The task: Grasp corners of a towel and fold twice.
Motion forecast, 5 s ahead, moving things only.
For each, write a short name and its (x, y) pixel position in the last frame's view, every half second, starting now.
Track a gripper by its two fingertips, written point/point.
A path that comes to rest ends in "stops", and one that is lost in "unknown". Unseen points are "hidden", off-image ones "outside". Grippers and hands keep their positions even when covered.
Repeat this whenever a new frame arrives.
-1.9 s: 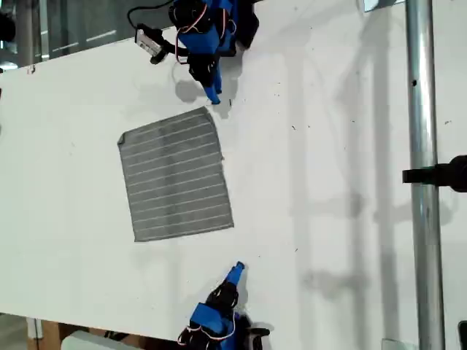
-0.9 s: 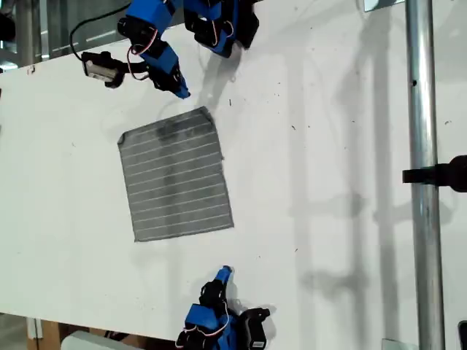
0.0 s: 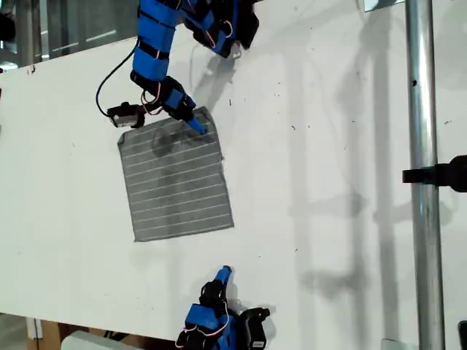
gray striped towel: (175, 176) (176, 175) (177, 171) (177, 171) (177, 171) (177, 171) (177, 171) (176, 171) (175, 171) (182, 169) (204, 164)
robot's left gripper: (228, 265)/(228, 265) (228, 265)/(228, 265) (226, 265)/(226, 265) (204, 253)/(204, 253) (198, 216)/(194, 220) (205, 212)/(191, 222) (219, 202)/(208, 215) (227, 206)/(217, 218) (223, 206)/(222, 207) (225, 202)/(224, 203) (255, 221)/(255, 221)
robot's right gripper: (191, 104)/(199, 125) (197, 104)/(203, 118) (195, 106)/(195, 106) (195, 108)/(195, 108) (195, 108)/(195, 108) (195, 108)/(195, 109) (195, 108)/(195, 109) (195, 109)/(195, 109) (195, 109)/(195, 109) (206, 108)/(206, 108) (228, 101)/(228, 101)

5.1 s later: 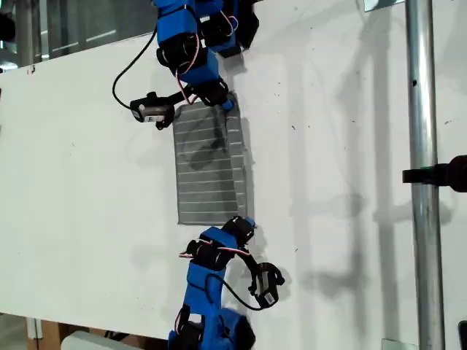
gray striped towel: (210, 163) (198, 160) (190, 159) (194, 160) (195, 162) (197, 163) (197, 163) (197, 163) (197, 163) (198, 163) (200, 158)
robot's left gripper: (253, 223)/(253, 223) (192, 214)/(192, 214) (185, 216)/(185, 216) (209, 212)/(209, 212) (217, 222)/(210, 234) (198, 256)/(192, 273) (216, 270)/(213, 278) (234, 262)/(232, 266) (234, 262)/(232, 266) (236, 263)/(234, 268) (238, 265)/(235, 271)
robot's right gripper: (223, 102)/(223, 102) (174, 99)/(174, 99) (169, 107)/(169, 107) (190, 102)/(190, 103) (193, 97)/(198, 112) (174, 80)/(173, 97) (186, 78)/(183, 100) (190, 86)/(187, 99) (186, 88)/(182, 115) (194, 99)/(197, 124) (191, 104)/(191, 105)

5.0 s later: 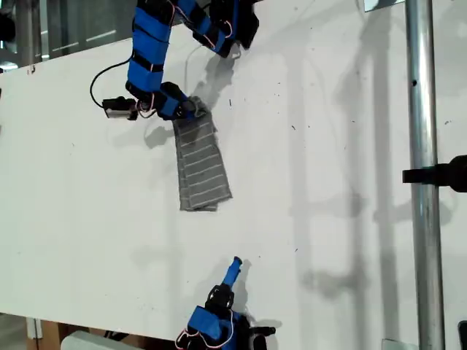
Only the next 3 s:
gray striped towel: (200, 158) (208, 143) (207, 151) stops
robot's right gripper: (191, 104)/(191, 105) (199, 85)/(199, 86) (196, 129)/(196, 135) (157, 154)/(154, 164) (200, 98)/(200, 99) (212, 87)/(209, 91) (213, 86)/(210, 92)

